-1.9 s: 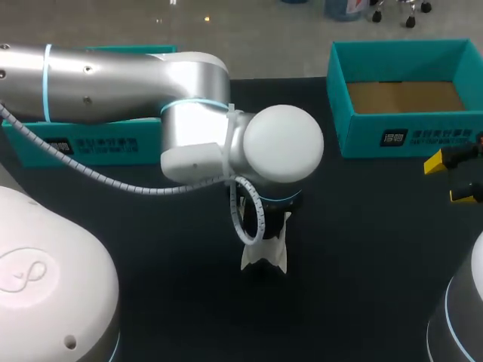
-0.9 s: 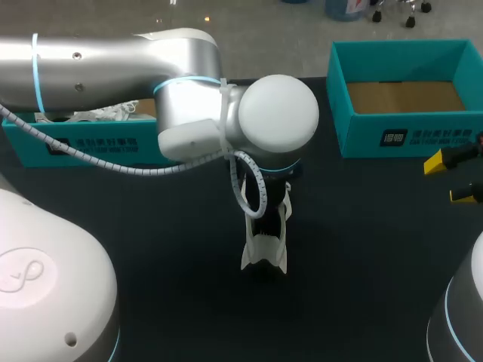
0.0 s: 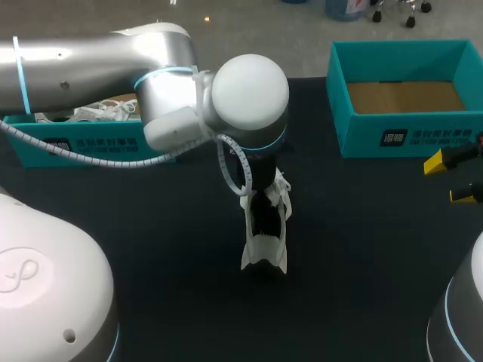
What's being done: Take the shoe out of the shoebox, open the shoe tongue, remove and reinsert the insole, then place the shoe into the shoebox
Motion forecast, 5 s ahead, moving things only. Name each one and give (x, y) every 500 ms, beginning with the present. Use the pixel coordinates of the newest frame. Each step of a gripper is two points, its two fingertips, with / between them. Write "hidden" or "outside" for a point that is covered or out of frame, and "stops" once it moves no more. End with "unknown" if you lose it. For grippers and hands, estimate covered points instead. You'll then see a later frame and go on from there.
robot's left gripper: (259, 160)/(258, 160) (263, 175)/(263, 175) (257, 180)/(256, 180) (258, 187)/(258, 187) (261, 171)/(261, 171) (262, 187)/(262, 187) (258, 190)/(257, 190) (264, 191)/(263, 191) (255, 191)/(255, 191) (261, 192)/(261, 193) (272, 200)/(272, 210)

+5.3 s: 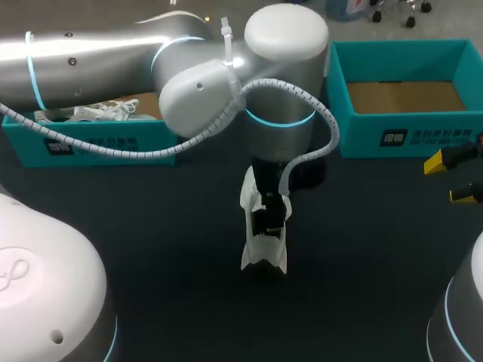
white sneaker with black logo: (265, 219) (265, 219) (265, 219) (265, 219) (265, 217) (260, 203) (258, 169) (255, 141) (234, 129) (212, 117) (170, 107)
robot's left gripper: (266, 207)/(271, 229) (262, 233)/(264, 251) (263, 240)/(265, 267) (264, 243)/(265, 279) (265, 258)/(264, 272) (263, 261)/(263, 268) (269, 223)/(269, 229) (275, 186)/(276, 193) (268, 177)/(269, 185) (233, 166)/(235, 172) (172, 147)/(172, 153)

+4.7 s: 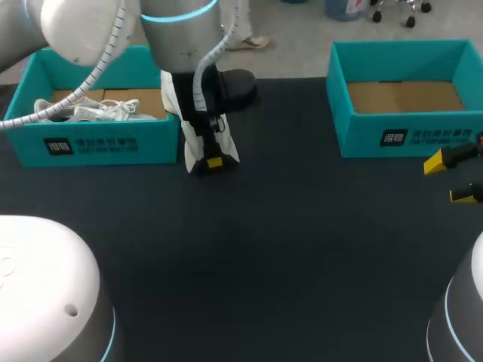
white sneaker with black logo: (199, 112) (156, 103) (114, 92) (87, 83) (81, 76) (51, 64) (19, 50) (15, 41) (25, 36) (40, 35) (55, 34)
robot's left gripper: (214, 159)/(216, 165) (153, 146)/(152, 151) (97, 121)/(96, 125) (76, 115)/(74, 119) (75, 114)/(73, 119) (33, 99)/(31, 104) (6, 80)/(4, 84) (8, 69)/(7, 73) (16, 63)/(15, 67) (20, 62)/(18, 65) (19, 55)/(14, 58)

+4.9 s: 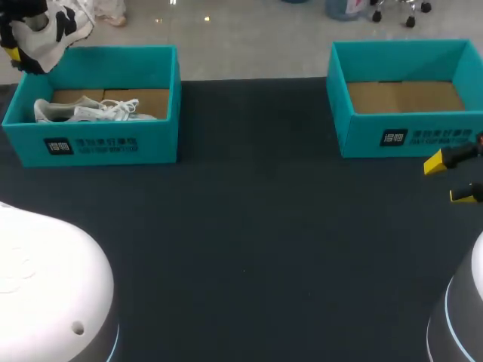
white sneaker with black logo: (53, 33) (71, 38) (75, 45) (79, 47) (79, 50) (83, 55) (86, 65) (92, 71) (99, 78) (104, 87) (109, 91)
robot's left gripper: (19, 55)/(14, 58) (20, 55)/(13, 56) (9, 49)/(1, 48) (14, 45)/(6, 43) (14, 47)/(6, 45) (19, 50)/(12, 48) (25, 58)/(18, 56) (36, 65)/(30, 64) (46, 78)/(40, 77) (52, 90)/(46, 90) (58, 95)/(52, 94)

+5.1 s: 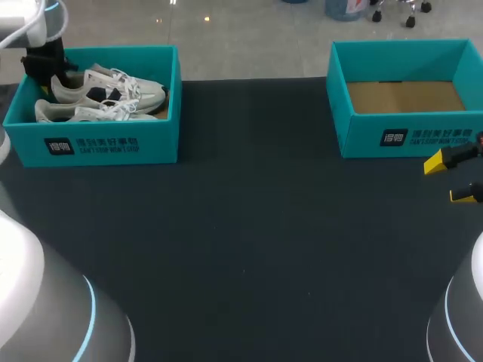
robot's left gripper: (61, 95)/(50, 93) (69, 73)/(38, 70) (62, 52)/(27, 51) (60, 50)/(24, 48) (56, 64)/(20, 61) (49, 88)/(17, 86) (44, 97)/(15, 96) (46, 105)/(23, 105) (51, 111)/(30, 110) (54, 120)/(35, 118) (55, 122)/(33, 121)

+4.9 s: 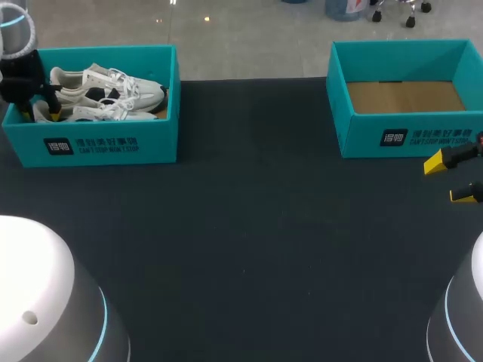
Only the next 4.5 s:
white sneaker with black logo: (95, 121) (93, 121) (98, 121) (98, 115) (94, 103) (87, 84) (84, 69) (91, 73) (98, 80) (97, 81)
robot's left gripper: (54, 121)/(35, 120) (59, 122)/(30, 121) (52, 124)/(37, 123) (46, 120)/(42, 119) (41, 105)/(36, 105) (30, 86)/(26, 85) (23, 73)/(18, 72) (31, 78)/(26, 78) (35, 81)/(30, 80) (38, 86)/(33, 85)

